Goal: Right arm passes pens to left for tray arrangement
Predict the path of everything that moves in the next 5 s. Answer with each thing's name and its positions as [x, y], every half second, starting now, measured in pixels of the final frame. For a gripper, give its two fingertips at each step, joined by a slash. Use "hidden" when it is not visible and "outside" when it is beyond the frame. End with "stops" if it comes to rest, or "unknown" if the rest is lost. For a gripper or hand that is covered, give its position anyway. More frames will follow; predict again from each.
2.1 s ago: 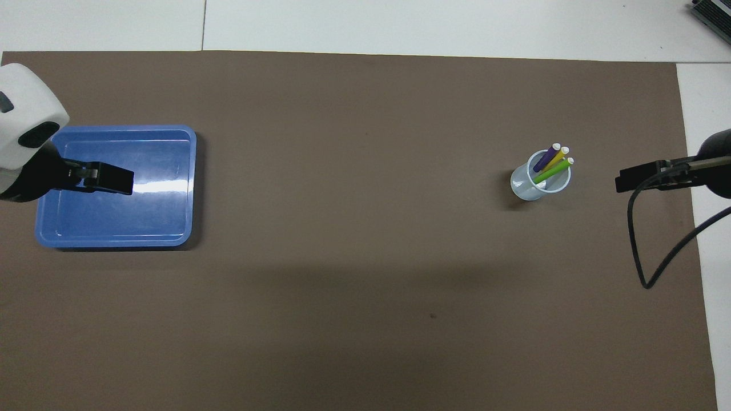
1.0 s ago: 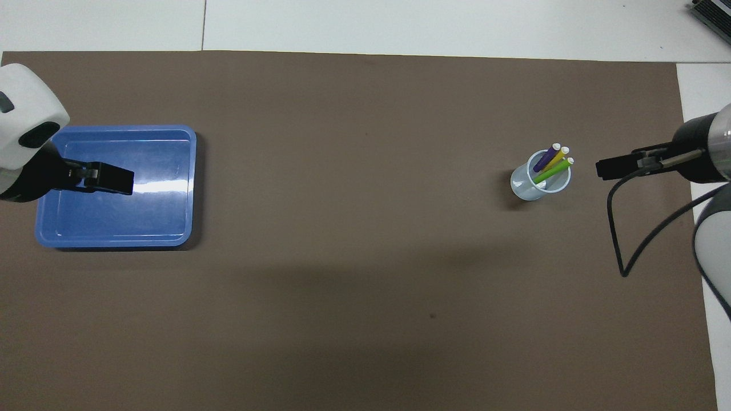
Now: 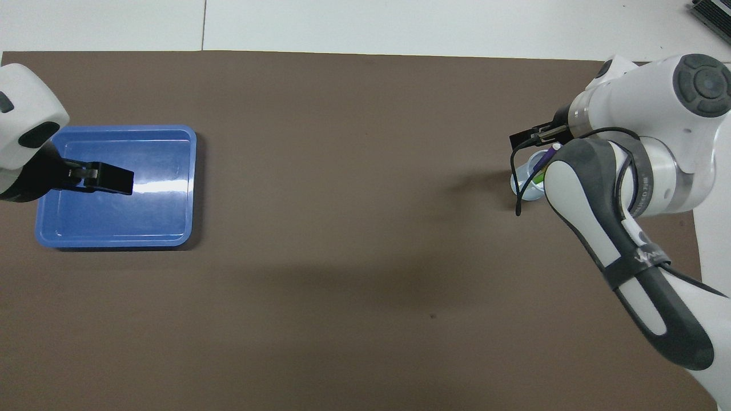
robot's right gripper: [559, 130]/[516, 142] [552, 136]/[511, 146] [559, 136]/[519, 148] [554, 143]/[515, 154] [555, 148]/[520, 158] [551, 150]/[528, 156] [548, 147]/[532, 153] [548, 144]/[534, 149] [543, 146]/[536, 149] [549, 137]/[542, 140] [573, 133]/[565, 138]

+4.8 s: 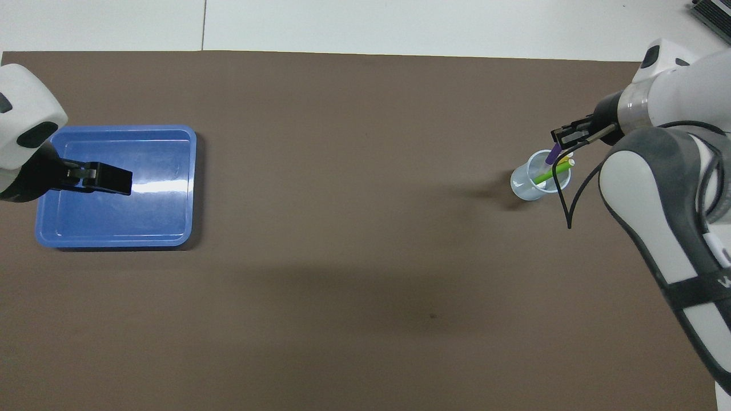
purple pen: [554, 153] [541, 165] [503, 180] [426, 187] [361, 178] [319, 175] [287, 184] stops
robot's left gripper: [124, 186]/[59, 182] [121, 193]/[57, 190] [125, 192]/[63, 192] [140, 186]/[89, 209] [170, 173]/[144, 227] [195, 161]/[188, 225] [242, 150]/[247, 214] [264, 152]/[273, 214] [282, 169]/[288, 212] [277, 174]/[281, 200] [278, 179]/[279, 191]
robot's right gripper: [562, 131]/[554, 135] [567, 140]/[558, 145] [507, 156]/[497, 158] [450, 167]/[441, 164] [388, 165]/[380, 157] [345, 165]/[339, 155] [318, 176]/[312, 166] stops

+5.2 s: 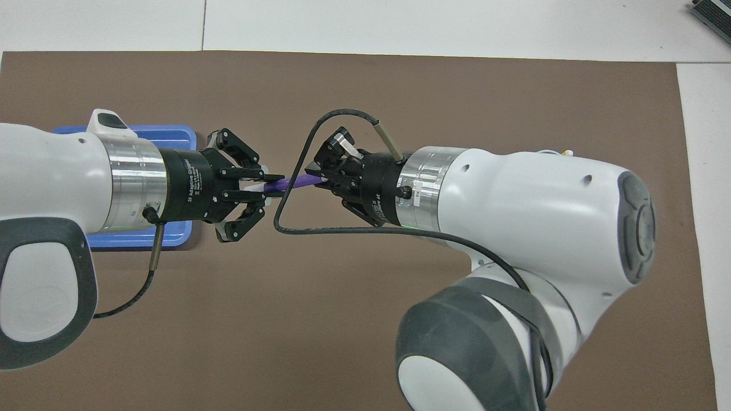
purple pen: [284, 184] [284, 185] [258, 221] [238, 273] [199, 290] [170, 273] [134, 240] [102, 205] [85, 189] stops
robot's left gripper: [278, 178]/[279, 190] [278, 181]/[278, 193] [253, 208]/[250, 219] [241, 256]/[234, 264] [191, 263]/[182, 267] [173, 245]/[164, 248] [128, 215]/[119, 216] [101, 187]/[93, 187] [91, 181]/[83, 180] stops
robot's right gripper: [318, 177]/[312, 167] [324, 181]/[311, 162] [365, 200]/[327, 156] [450, 182]/[403, 165] [505, 154]/[456, 162] [577, 132]/[533, 151] [577, 135]/[537, 153] [564, 142]/[527, 159] [568, 140]/[533, 160] [563, 147]/[538, 162] [552, 153]/[546, 157]

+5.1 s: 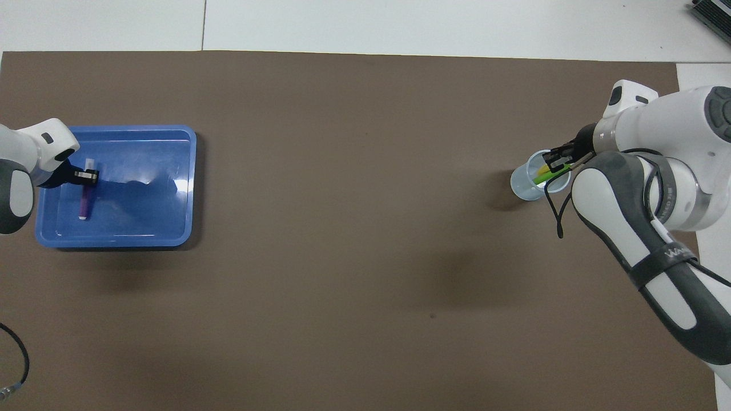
yellow pen: [549, 167] [550, 165] [558, 153] [558, 152] [542, 161] [500, 177] [469, 189] [439, 198] [397, 199] [371, 208] [363, 208]
robot's left gripper: [92, 181]/[84, 180] [97, 183]/[80, 181] [105, 183]/[64, 179] [101, 179]/[59, 172] [103, 170]/[60, 155] [128, 180]/[83, 178] [169, 183]/[129, 201] [224, 171]/[196, 209] [249, 146]/[243, 197] [273, 134]/[276, 186] [320, 147]/[325, 199]
robot's right gripper: [552, 153]/[546, 157] [557, 147]/[551, 151] [573, 128]/[565, 133] [572, 130]/[565, 135] [541, 147]/[532, 150] [510, 158]/[500, 158] [468, 177]/[458, 175] [453, 181]/[444, 177] [419, 182]/[410, 177] [389, 192]/[380, 187] [384, 194]/[375, 189]

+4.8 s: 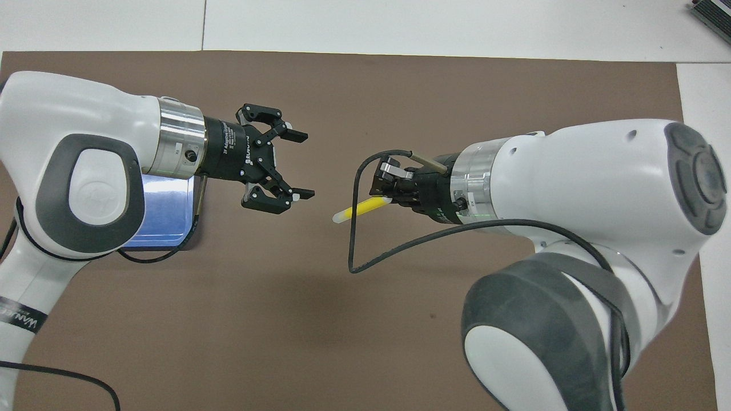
yellow pen: [363, 208] [363, 208] [363, 208] [364, 207] [364, 206] [359, 202] [346, 208] [322, 238] [282, 245] [214, 238] [175, 216]
robot's left gripper: [307, 140]/[313, 192] [344, 161]/[347, 214] [352, 168]/[355, 213] [362, 189]/[363, 212] [363, 200]/[363, 211] [360, 198]/[360, 209] [341, 210]/[339, 220] [324, 228]/[320, 239] [260, 233]/[253, 240] [208, 223]/[199, 225] [175, 205]/[166, 205]
robot's right gripper: [384, 194]/[375, 189] [384, 194]/[375, 190] [384, 194]/[375, 189] [385, 193]/[376, 188] [386, 191]/[377, 186] [390, 194]/[373, 185] [418, 203]/[370, 177] [486, 176]/[437, 173] [549, 150]/[502, 165] [572, 136]/[532, 153] [566, 133]/[530, 153]

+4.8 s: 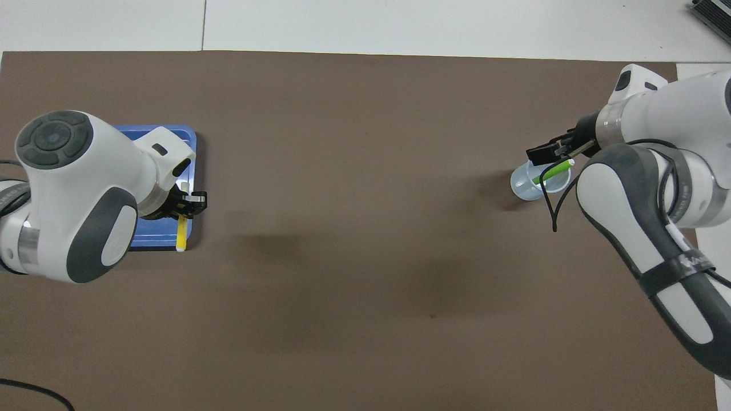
yellow pen: [183, 221] [156, 203] [133, 188] [123, 185] stops
robot's left gripper: [183, 210]/[174, 210] [154, 194]/[146, 194] [137, 185]/[129, 185] [126, 181]/[118, 181] [126, 185]/[118, 185] [127, 184]/[119, 185] [127, 185]/[120, 185] [132, 186]/[116, 186] [133, 186]/[115, 187] [141, 184]/[101, 185] [137, 178]/[96, 177]
robot's right gripper: [566, 134]/[529, 154] [572, 135]/[537, 155] [567, 145]/[536, 163] [562, 148]/[537, 162] [560, 150]/[538, 162] [560, 150]/[540, 162] [561, 151]/[540, 163] [563, 151]/[543, 163] [563, 154]/[547, 164] [558, 160]/[551, 164] [566, 157]/[546, 169]

